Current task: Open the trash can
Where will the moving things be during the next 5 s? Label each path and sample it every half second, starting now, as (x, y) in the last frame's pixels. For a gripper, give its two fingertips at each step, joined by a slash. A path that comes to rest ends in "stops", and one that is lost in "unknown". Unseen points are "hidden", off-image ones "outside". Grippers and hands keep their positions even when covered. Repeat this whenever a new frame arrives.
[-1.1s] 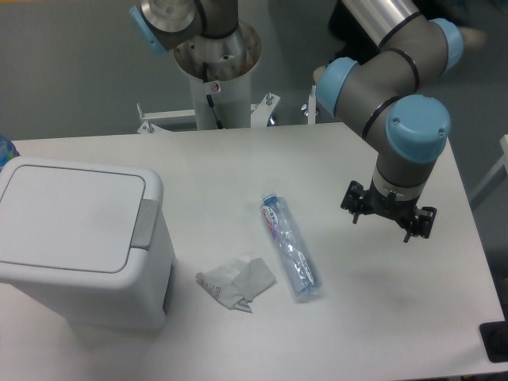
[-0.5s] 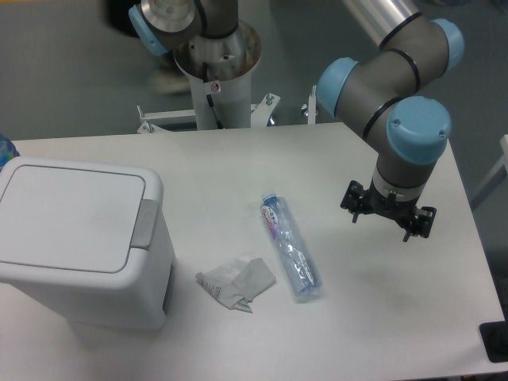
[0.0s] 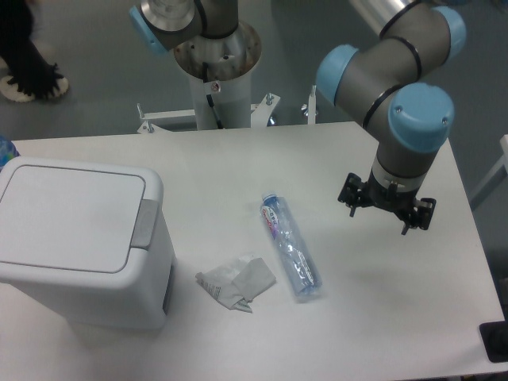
white trash can lid: (68, 218) (68, 218) (68, 218) (68, 218) (68, 218) (68, 218) (68, 218) (68, 218) (68, 218) (68, 218) (37, 200)
gripper: (404, 231)/(357, 214) (376, 214)/(325, 199) (324, 220)/(271, 206) (278, 229)/(224, 212) (219, 231)/(164, 214) (205, 235)/(146, 218) (210, 240)/(151, 224) (212, 242)/(154, 227) stops

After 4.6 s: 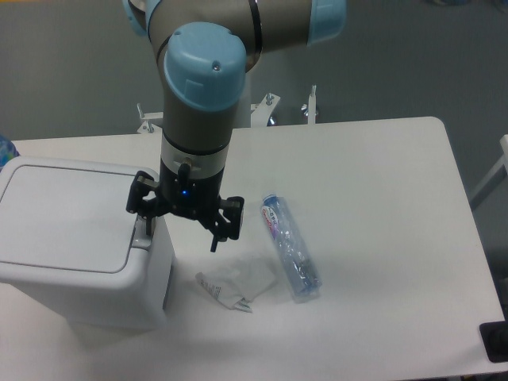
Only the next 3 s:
white trash can lid: (68, 218) (28, 195) (6, 185) (6, 190) stops
gripper: (212, 244)/(154, 229) (212, 244)/(155, 229) (212, 243)/(154, 228) (220, 243)/(160, 227) (280, 250)/(222, 233) (373, 268)/(318, 252) (421, 253)/(372, 231)

